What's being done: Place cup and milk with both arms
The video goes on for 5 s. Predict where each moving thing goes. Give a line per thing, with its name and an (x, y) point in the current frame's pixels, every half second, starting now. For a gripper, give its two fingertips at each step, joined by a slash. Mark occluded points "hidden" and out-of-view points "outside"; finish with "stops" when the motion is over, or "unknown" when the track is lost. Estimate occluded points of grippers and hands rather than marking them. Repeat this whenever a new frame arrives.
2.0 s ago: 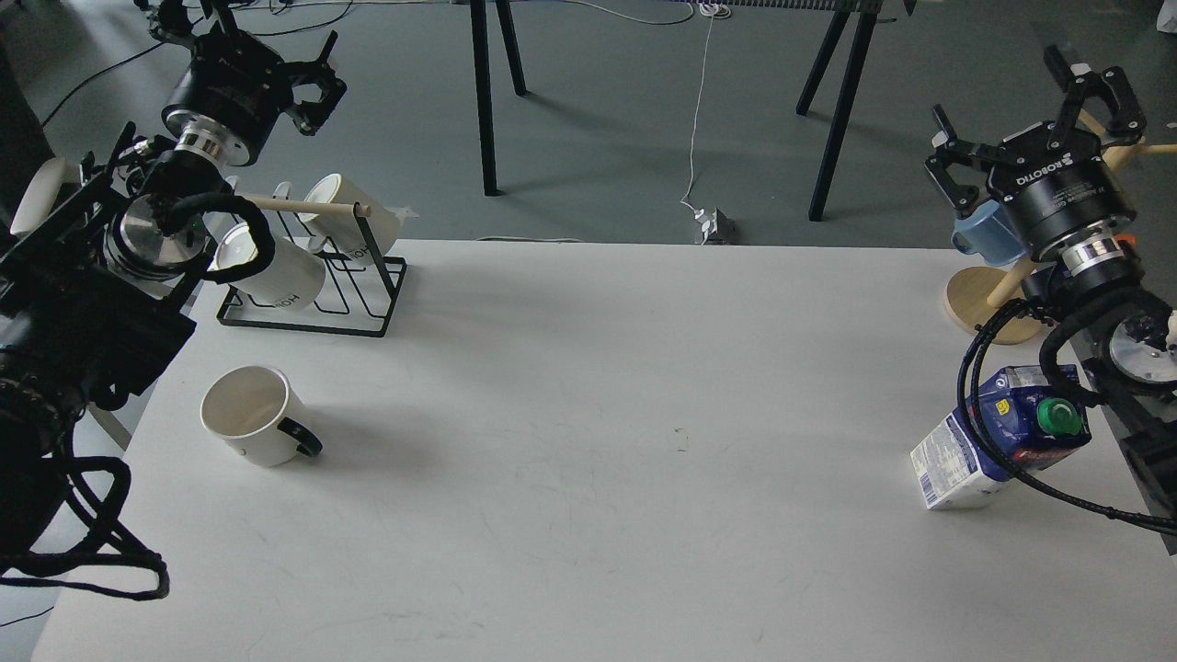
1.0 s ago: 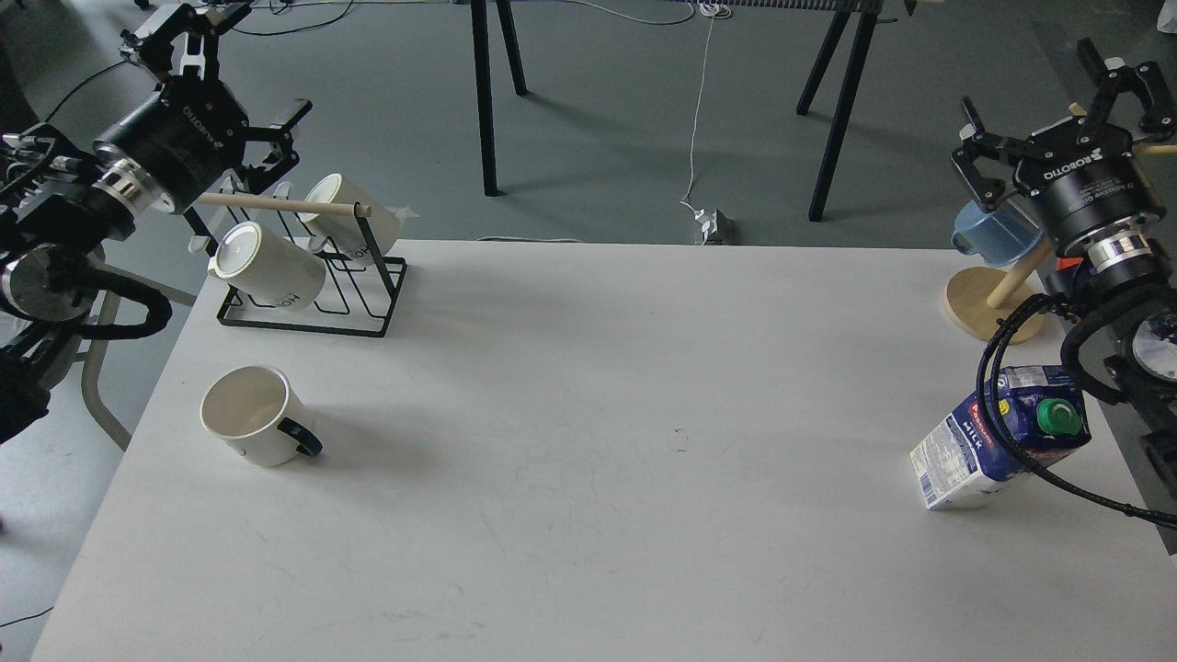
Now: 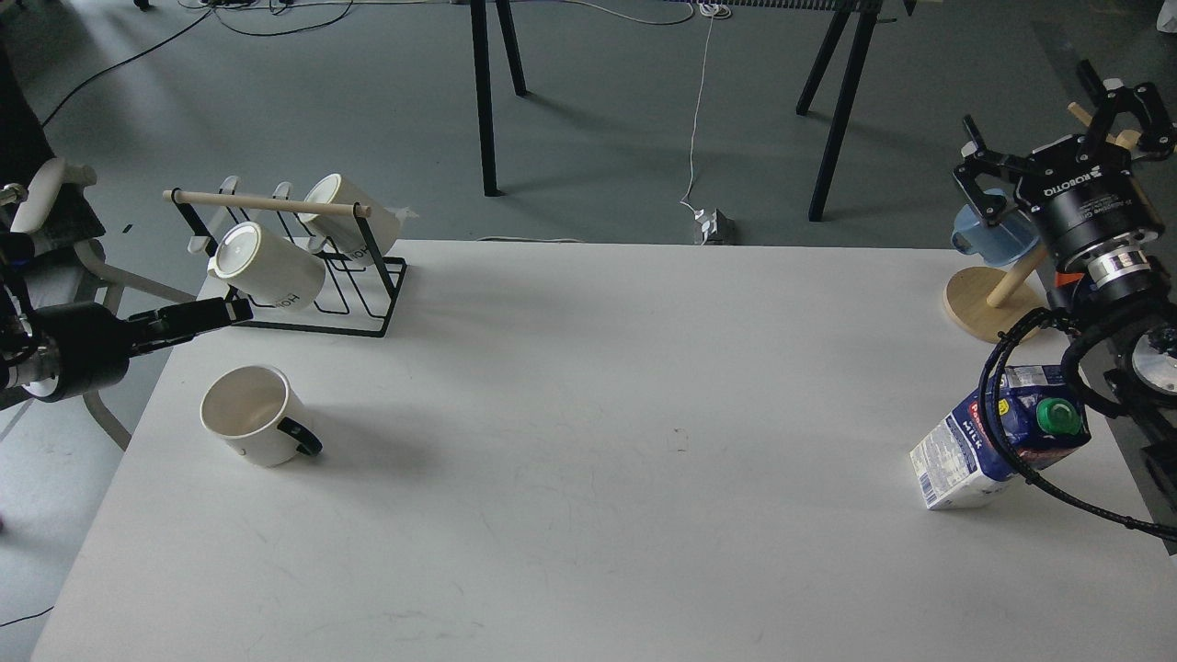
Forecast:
white mug with black handle: (256, 416) (256, 416) (256, 416) (343, 416) (463, 416) (583, 416) (627, 449) (647, 465) stops
robot's left gripper: (243, 318)/(194, 340) (248, 380)/(192, 369) (251, 404)/(210, 396) (245, 406)/(241, 405) (325, 333)/(322, 332) (571, 378)/(569, 375) (648, 451)/(641, 440) (652, 441)/(626, 405) (669, 216)/(620, 213) outside/(525, 44) outside/(434, 33)
robot's right gripper: (1069, 70)/(964, 118) (1080, 81)/(975, 127) (1077, 90)/(973, 135) (1076, 90)/(972, 135) (1090, 84)/(984, 131) outside/(992, 49) outside/(986, 47) outside/(994, 59) outside/(1062, 79) outside/(1109, 162) outside/(1175, 317)

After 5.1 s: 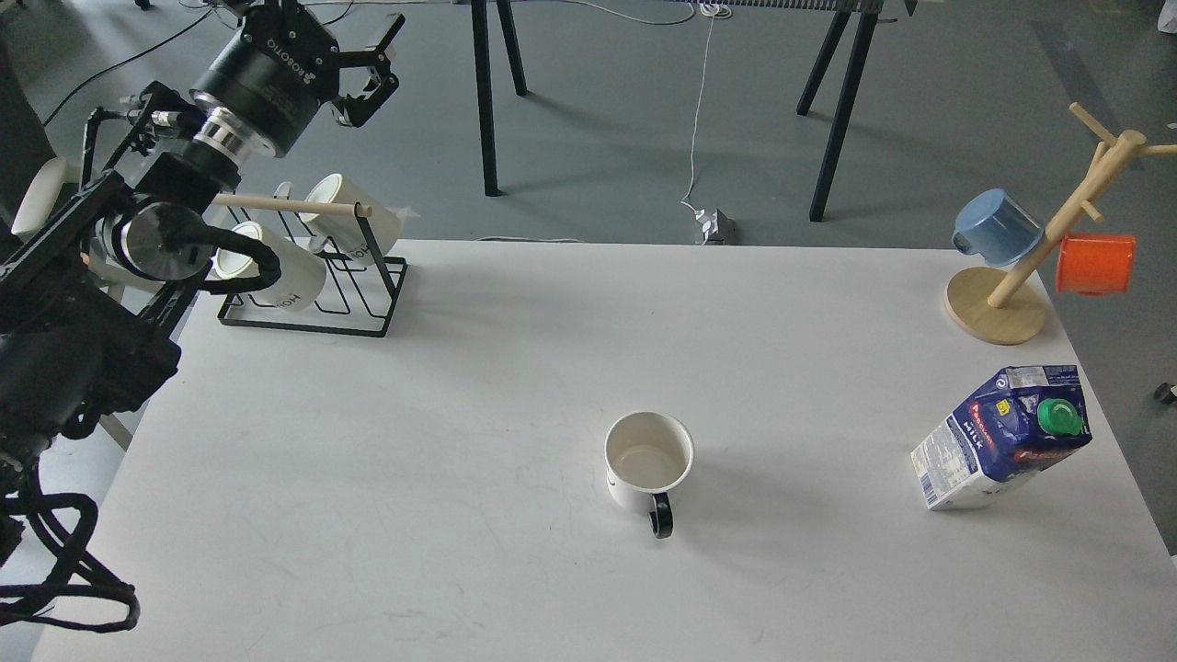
blue and white milk carton with green cap: (997, 436) (997, 436) (997, 436) (997, 436) (997, 436) (997, 434) (999, 434) (999, 432) (905, 422) (804, 408) (760, 408)
robot's left gripper: outside/(415, 36) outside/(384, 36) outside/(380, 57) outside/(374, 62) outside/(381, 80) outside/(379, 77) outside/(377, 78) outside/(375, 80) outside/(364, 74) stops
robot's right gripper: outside outside/(1079, 552) (1087, 501)/(993, 513) (1080, 473)/(985, 486) (1084, 456)/(988, 468) (1078, 437)/(982, 450) (1062, 423)/(980, 432) (1055, 427)/(999, 433) (1012, 414)/(956, 420) (853, 395)/(801, 408) (802, 397)/(752, 412)

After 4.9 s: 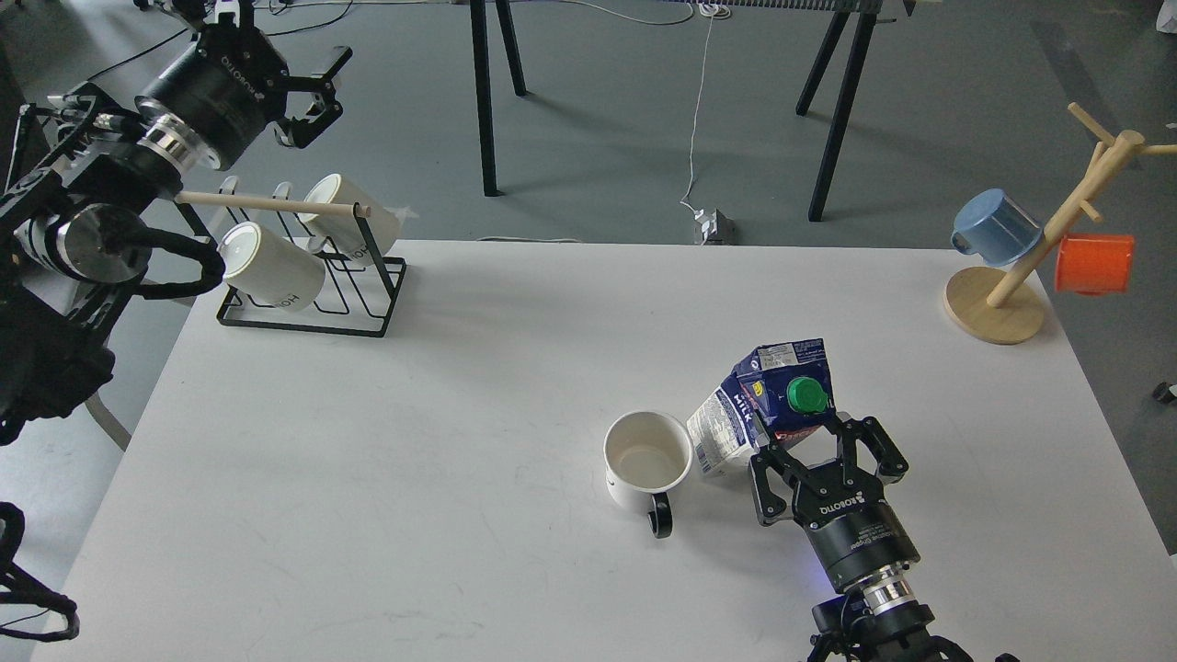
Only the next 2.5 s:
blue and white milk carton with green cap: (761, 408) (745, 410) (736, 404) stops
robot's left gripper: outside/(359, 69) outside/(360, 72) outside/(358, 74) outside/(358, 75) outside/(326, 51) (251, 11)/(335, 79)
robot's right gripper: (803, 394)/(753, 410) (795, 404)/(723, 429) (797, 403)/(719, 430) (795, 446)/(718, 476) (1024, 372)/(928, 403) outside/(1065, 111)

